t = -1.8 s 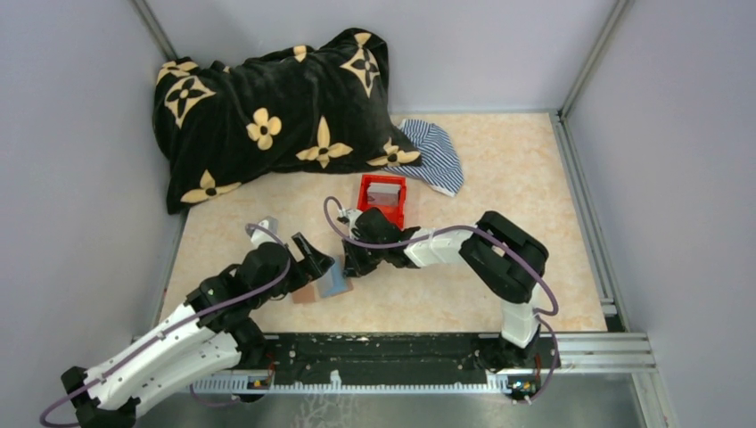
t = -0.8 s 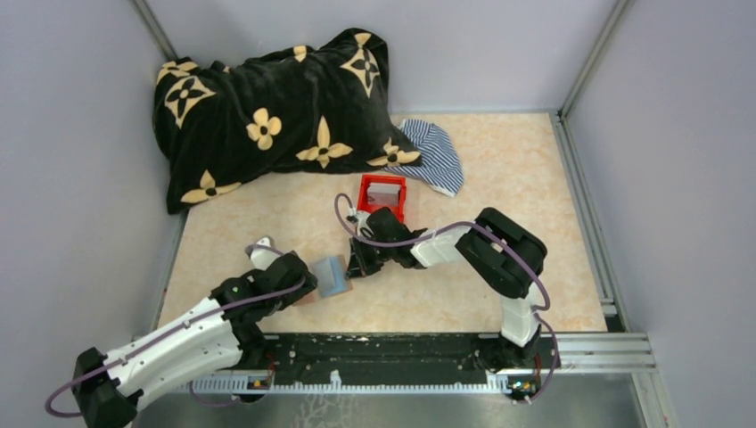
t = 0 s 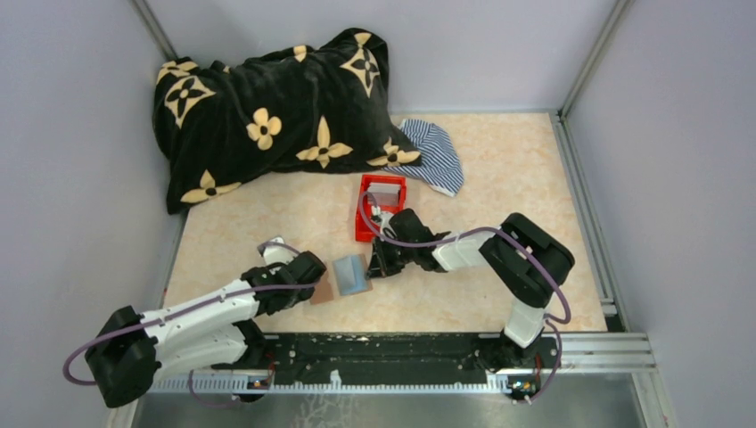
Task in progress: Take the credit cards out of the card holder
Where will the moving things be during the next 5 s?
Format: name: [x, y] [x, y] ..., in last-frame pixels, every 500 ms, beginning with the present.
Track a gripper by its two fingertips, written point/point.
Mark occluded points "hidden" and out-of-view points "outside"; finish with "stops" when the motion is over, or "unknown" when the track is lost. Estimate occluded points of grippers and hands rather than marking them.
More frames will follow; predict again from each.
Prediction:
brown card holder: [338, 278] [340, 277] [342, 276] [341, 274] [341, 273] [344, 270] [351, 271] stops
robot's left gripper: [300, 290]/[306, 287] [307, 283]/[307, 283] [309, 280]/[309, 280] [309, 280]/[309, 280] [309, 282]/[309, 282] [317, 268]/[317, 268] [325, 279]/[325, 279] [328, 276]/[328, 276] [330, 274]/[330, 274] [337, 266]/[337, 266] [339, 275]/[339, 275]
robot's right gripper: [367, 276]/[367, 276] [369, 277]/[369, 277] [368, 279]/[368, 279] [355, 266]/[355, 266] [341, 267]/[341, 267] [349, 274]/[349, 274] [349, 279]/[351, 279] [348, 279]/[350, 278] [351, 277]/[355, 275] stops

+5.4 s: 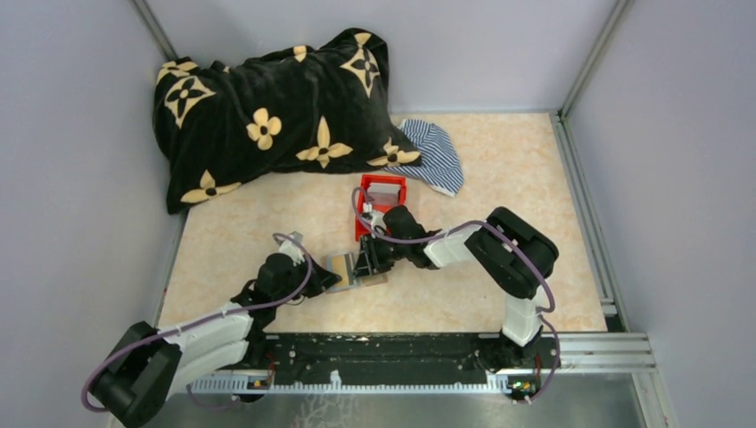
robot's left gripper: [339, 276]/[339, 276] [345, 274]/[345, 274] [340, 265]/[340, 265] [348, 267]/[348, 267] [351, 264]/[351, 264] [339, 255]/[339, 255] [346, 275]/[346, 275] [354, 271]/[354, 271] stops

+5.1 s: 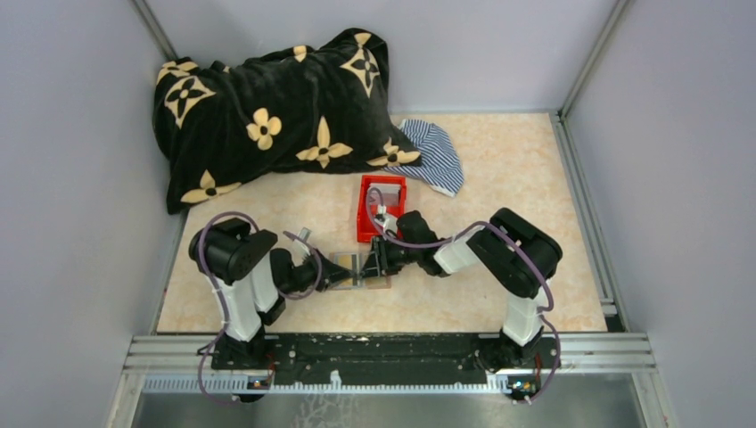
robot's left gripper: [354, 271]/[354, 271] [347, 257]/[347, 257] [338, 252]/[338, 252] [337, 252]/[337, 252] [339, 252]/[339, 252] [339, 252]/[339, 252] [338, 252]/[338, 252] [338, 253]/[338, 253] [340, 257]/[340, 257] [342, 258]/[342, 258] [339, 243]/[339, 243]
robot's right gripper: [359, 276]/[363, 276] [355, 270]/[359, 269] [360, 267]/[363, 267] [367, 264]/[371, 263] [358, 274]/[363, 273] [353, 277]/[358, 276] [348, 277]/[352, 278] [344, 277]/[347, 278] [341, 271]/[346, 273] [339, 263]/[349, 266] [342, 283]/[351, 282]

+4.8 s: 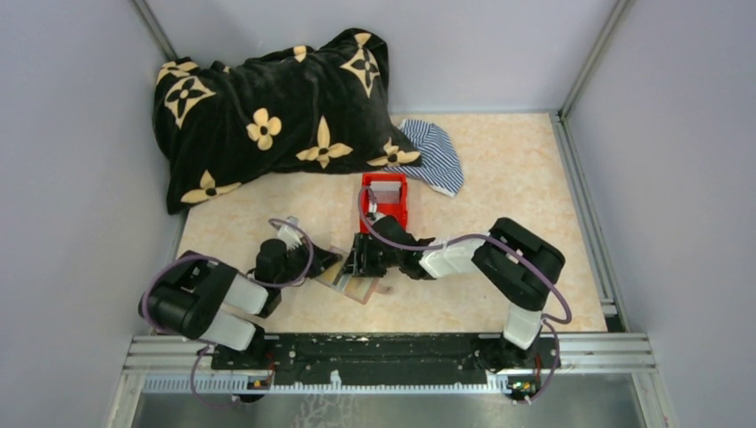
robot's left gripper: [341, 255]/[341, 255] [337, 234]/[337, 234] [331, 238]/[331, 238] [333, 242]/[333, 242] [341, 265]/[341, 265] [339, 274]/[339, 274] [337, 275]/[337, 275] [339, 273]/[339, 273] [336, 272]/[336, 272] [333, 255]/[339, 253] [330, 259]/[336, 257]
robot's right gripper: [341, 272]/[352, 274] [342, 296]/[342, 296] [356, 297]/[356, 297] [375, 282]/[375, 282] [367, 273]/[367, 273] [351, 277]/[358, 276] [351, 279]/[357, 277] [344, 289]/[349, 287] [343, 289]/[349, 288] [363, 275]/[374, 272] [368, 286]/[381, 283]

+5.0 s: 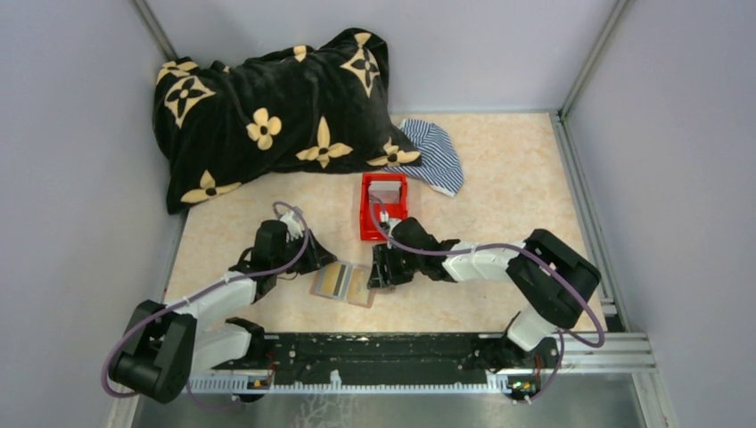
robot's left gripper: [330, 259]/[336, 258] [332, 260]/[336, 259] [332, 261]/[335, 260] [332, 261]/[335, 260] [331, 262]/[334, 261] [331, 262]/[334, 262] [343, 281]/[346, 280] [340, 252]/[343, 251] [322, 213]/[325, 212] [304, 207]/[306, 205] [304, 209]/[306, 206]
robot's right gripper: [368, 286]/[380, 283] [363, 288]/[375, 285] [369, 287]/[369, 287] [359, 287]/[369, 285] [353, 293]/[364, 291] [357, 294]/[357, 294] [364, 281]/[364, 281] [365, 278]/[368, 277] [348, 261]/[348, 261] [341, 241]/[341, 241] [332, 259]/[332, 259]

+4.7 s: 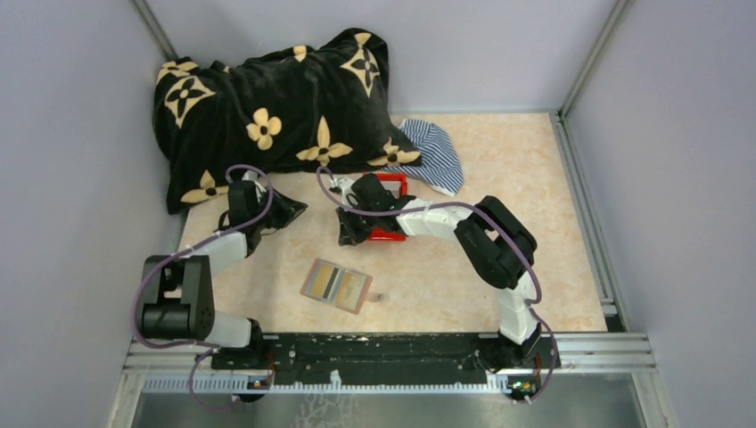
robot's left gripper: [303, 207]/[305, 205] [308, 213]/[310, 211] [315, 223]/[318, 221] [327, 229]/[329, 227] [339, 246]/[340, 245] [332, 244]/[343, 237] [325, 253]/[325, 253] [328, 282]/[328, 282] [330, 282]/[330, 282] [325, 282]/[325, 282] [316, 276]/[316, 276]
robot's right gripper: [339, 244]/[339, 244] [331, 275]/[331, 275] [333, 299]/[333, 299] [348, 318]/[348, 318] [364, 299]/[364, 299] [358, 289]/[363, 284] [338, 280]/[345, 275] [331, 281]/[334, 280] [339, 297]/[347, 293] [331, 295]/[339, 292] [330, 295]/[337, 292]

